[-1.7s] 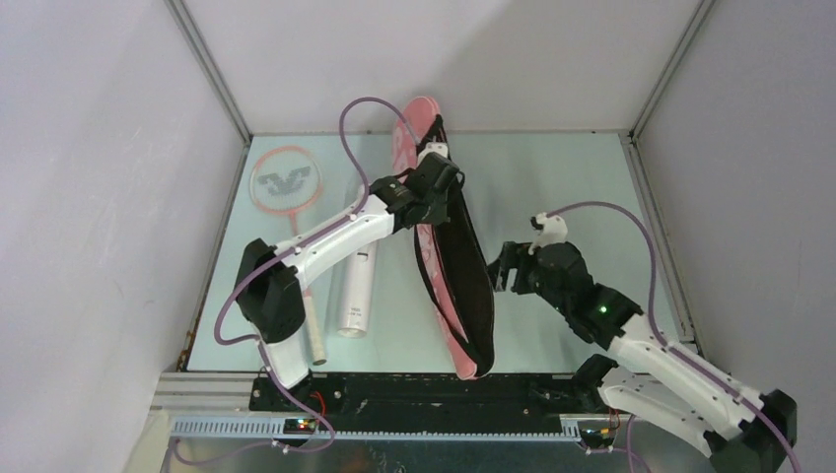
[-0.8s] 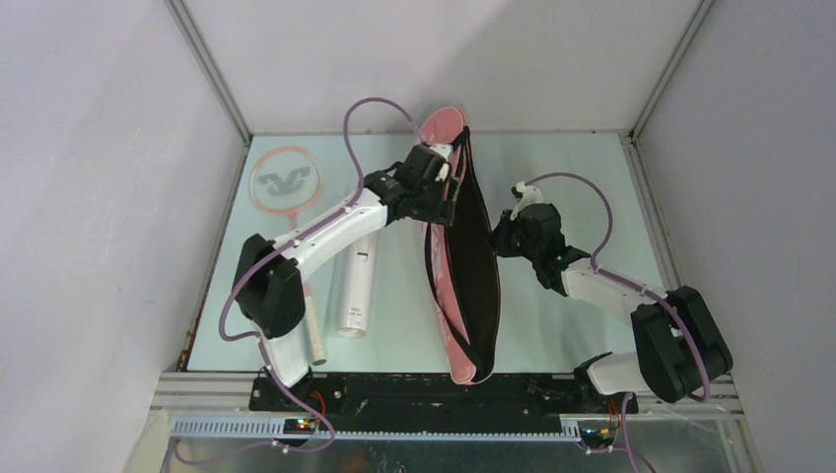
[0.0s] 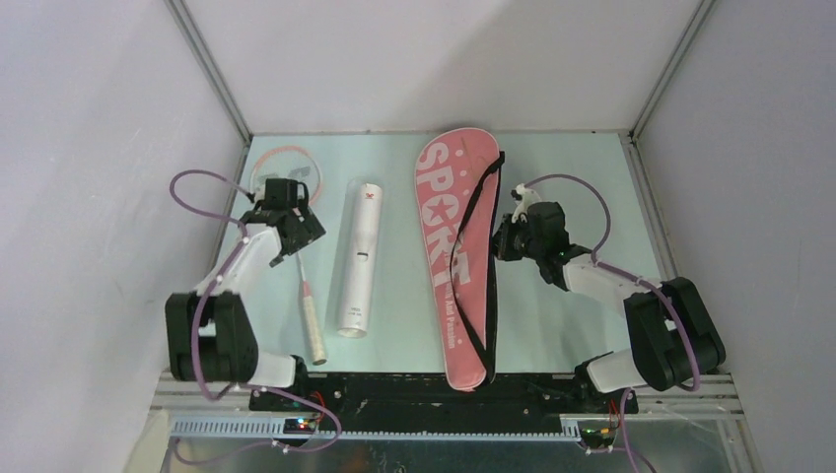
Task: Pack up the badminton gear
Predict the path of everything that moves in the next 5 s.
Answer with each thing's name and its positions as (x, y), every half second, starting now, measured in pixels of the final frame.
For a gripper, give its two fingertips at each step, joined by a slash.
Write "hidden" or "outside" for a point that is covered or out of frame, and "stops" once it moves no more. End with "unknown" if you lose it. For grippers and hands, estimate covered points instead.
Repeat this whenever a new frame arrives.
pink badminton racket: (299, 250) (299, 250) (303, 248) (304, 237) (318, 215) (358, 230) (382, 265) (386, 292) (396, 304) (416, 280) (432, 256)
pink badminton racket: hidden hidden (456, 260) (459, 257) (463, 248) (473, 241) (478, 238) (477, 237) (472, 239) (464, 246) hidden
white shuttlecock tube: (361, 260) (361, 260) (361, 260) (361, 260) (371, 260) (382, 260) (385, 260) stops
robot's left gripper: (282, 256)/(313, 237) (288, 261)/(306, 250) (302, 249)/(309, 246) (306, 251)/(306, 251) (309, 214)/(309, 214) (365, 232)/(365, 232) (389, 299)/(389, 299) (380, 322)/(380, 322) (402, 299)/(402, 299) (428, 259)/(428, 259) (438, 230)/(438, 230)
robot's right gripper: (485, 245)/(485, 245) (469, 239)/(469, 239) (469, 235)/(469, 235) (477, 233)/(477, 233) (479, 224)/(479, 224) (486, 209)/(487, 209) (487, 207)/(487, 207) (484, 209)/(484, 209) (475, 213)/(476, 213) (452, 230)/(452, 230) (451, 237)/(451, 237)

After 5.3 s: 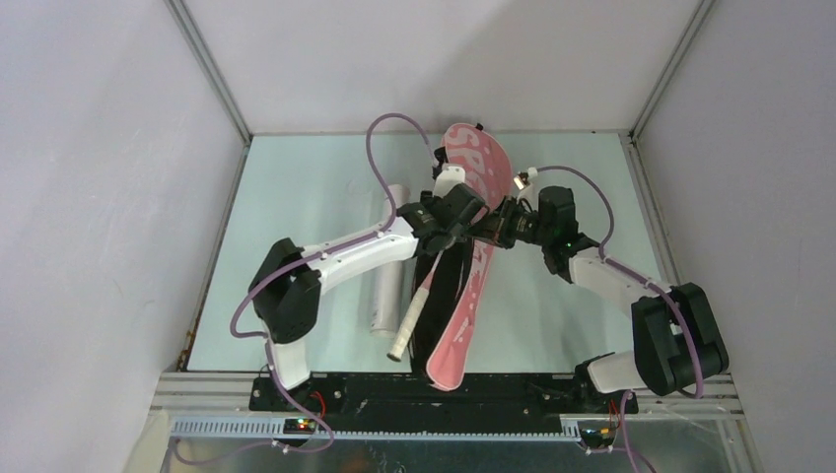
pink racket bag: (458, 248) (464, 250) (466, 251) (473, 249) (480, 250) (470, 275) (471, 282) (474, 294) (478, 310) (483, 314) (493, 310)
pink badminton racket: (436, 257) (452, 269) (458, 274) (464, 271) (474, 271) (477, 290) (472, 295) (472, 303) (475, 314) (481, 316) (489, 305)
pink badminton racket: hidden hidden hidden hidden hidden (481, 286) (478, 287) (481, 296) (482, 309) (487, 312) (493, 302)
white shuttlecock tube: (391, 260) (391, 260) (391, 260) (391, 260) (391, 260) (390, 260) (389, 260) (388, 260) (379, 260) (367, 260) (365, 261)
robot's left gripper: (435, 224)/(456, 226) (423, 259)/(457, 270) (433, 324)/(455, 329) (459, 327)/(459, 327) (474, 313)/(474, 313) (479, 293)/(506, 298) (365, 195)/(402, 205) (365, 185)/(368, 224) (376, 186)/(371, 221) (392, 196)/(385, 228) (395, 205)/(394, 210)
robot's right gripper: (463, 232)/(463, 232) (466, 243)/(466, 243) (463, 244)/(463, 244) (463, 248)/(463, 248) (474, 246)/(475, 246) (477, 262)/(477, 262) (483, 259)/(483, 259) (483, 265)/(483, 265) (477, 274)/(478, 274) (479, 266)/(479, 266) (482, 256)/(482, 256)

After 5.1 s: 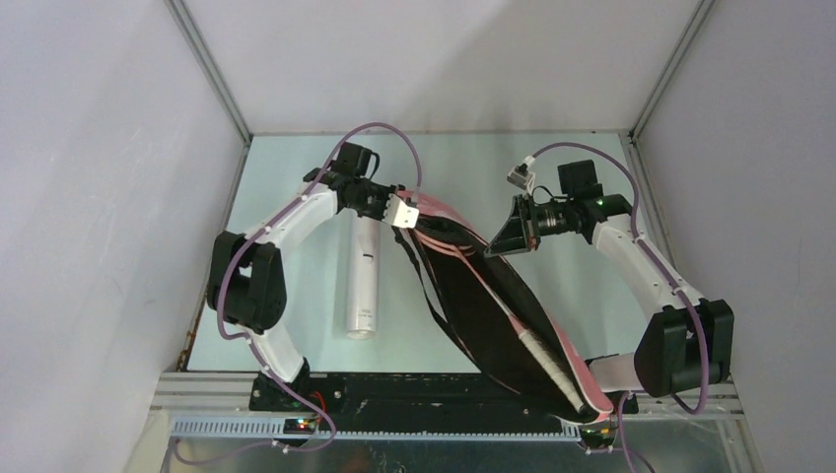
pink racket bag: (496, 308) (475, 247) (480, 196) (524, 163) (523, 189) (499, 217) (500, 218) (500, 220) (499, 224) stops
pink badminton racket: (491, 302) (476, 240) (483, 190) (528, 159) (528, 183) (502, 212) (503, 214) (503, 216) (501, 220) stops
pink badminton racket: (495, 299) (477, 239) (483, 190) (528, 159) (536, 175) hidden hidden hidden hidden hidden hidden
robot's left gripper: (393, 207)/(393, 207) (361, 187)/(361, 187) (319, 149)/(319, 149) (382, 162)/(382, 162) (425, 236)/(425, 236) (424, 240)/(424, 240) (427, 247)/(427, 247) (430, 253)/(430, 253) (433, 255)/(433, 255) (431, 268)/(431, 268) (431, 271)/(431, 271)
robot's right gripper: (485, 252)/(485, 252) (519, 201)/(541, 205) (534, 187)/(561, 193) (516, 201)/(548, 194) (484, 210)/(513, 200) (469, 248)/(494, 233) (499, 232)/(526, 224) (459, 257)/(477, 244) (444, 270)/(458, 254) (474, 243)/(497, 232) (456, 261)/(477, 245)

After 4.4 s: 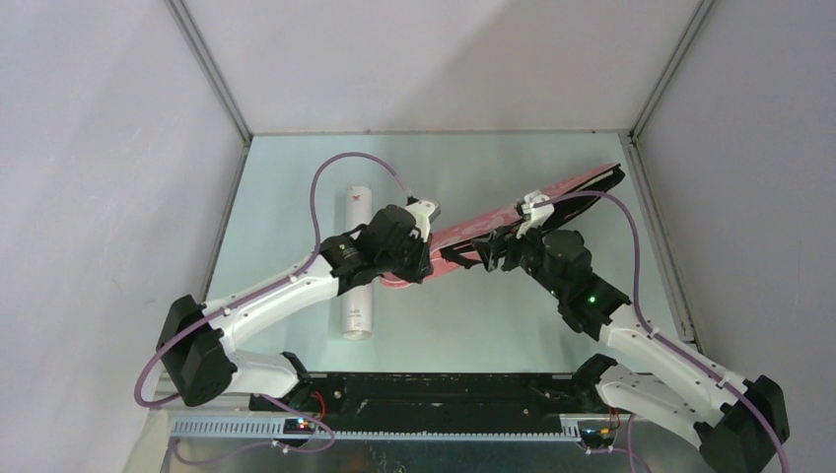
pink racket bag: (498, 227) (497, 227) (496, 227) (492, 226) (491, 226) (490, 228) (487, 244) stops
white shuttlecock tube: (358, 261) (358, 261) (358, 261) (358, 261) (360, 261) (360, 261) (342, 261) (337, 262) stops
robot's left gripper: (431, 268)/(431, 268) (431, 271)/(431, 271) (429, 272)/(429, 272) (425, 274)/(425, 274) (422, 275)/(422, 275) (427, 271)/(427, 271) (417, 293)/(417, 293) stops
robot's right gripper: (473, 240)/(497, 229) (461, 258)/(483, 244) (441, 264)/(461, 245) (429, 263)/(450, 246) (440, 255)/(440, 254) (450, 250)/(450, 250) (510, 250)/(510, 250) (474, 262)/(486, 248) (454, 287)/(465, 266) (430, 291)/(445, 267) (420, 283)/(440, 263)

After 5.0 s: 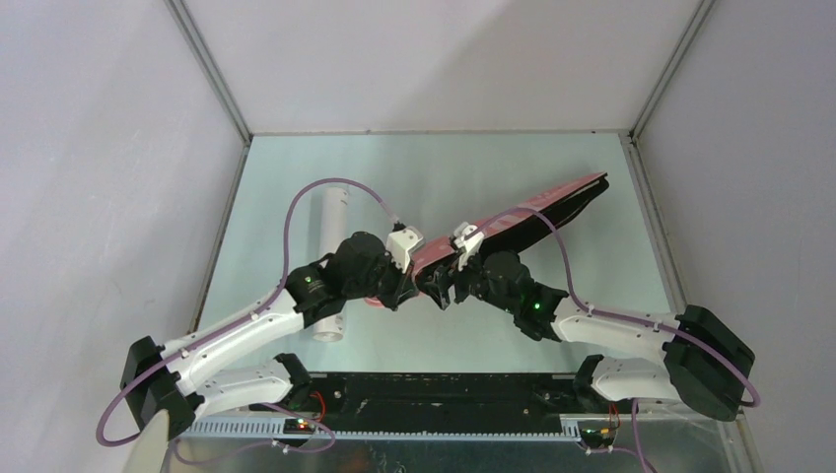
pink racket bag: (486, 242) (489, 241) (492, 241) (498, 241) (506, 243) (512, 244) (519, 245) (515, 246) (503, 249) stops
robot's left gripper: (419, 292)/(419, 292) (420, 287)/(420, 287) (426, 287)/(426, 287) (436, 293)/(436, 293) (439, 291)/(439, 291) (438, 286)/(454, 318) (448, 288)/(448, 288) (451, 286)/(451, 286) (441, 292)/(441, 292) (433, 297)/(433, 297) (433, 300)/(433, 300)
robot's right gripper: (420, 283)/(440, 263) (433, 271)/(436, 269) (444, 270)/(444, 270) (461, 278)/(461, 278) (472, 272)/(473, 272) (469, 275)/(470, 274) (471, 273)/(472, 273) (479, 267)/(479, 267) (523, 248)/(523, 248) (541, 250)/(543, 250) (475, 281)/(485, 265)

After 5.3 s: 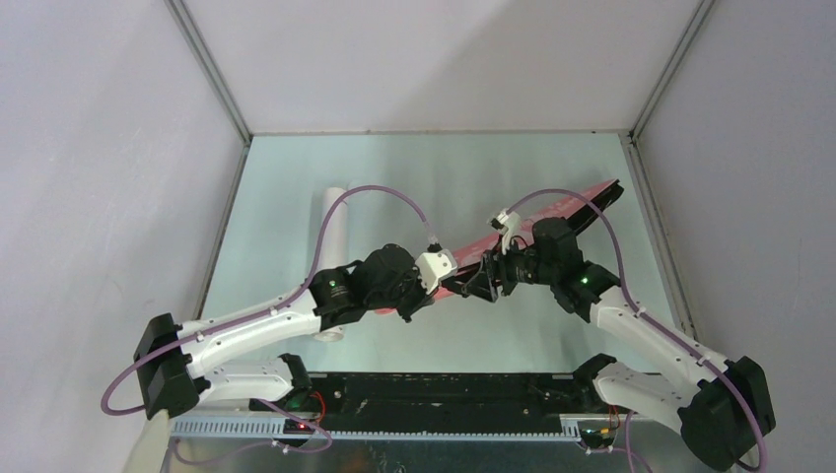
robot's right gripper: (462, 288)/(473, 275) (453, 277)/(458, 274) (454, 273)/(454, 273) (499, 265)/(499, 265) (465, 296)/(480, 277) (477, 302)/(494, 274) (471, 291)/(485, 268) (464, 294)/(477, 268) (474, 295)/(489, 268) (448, 296)/(460, 272) (447, 298)/(461, 271)

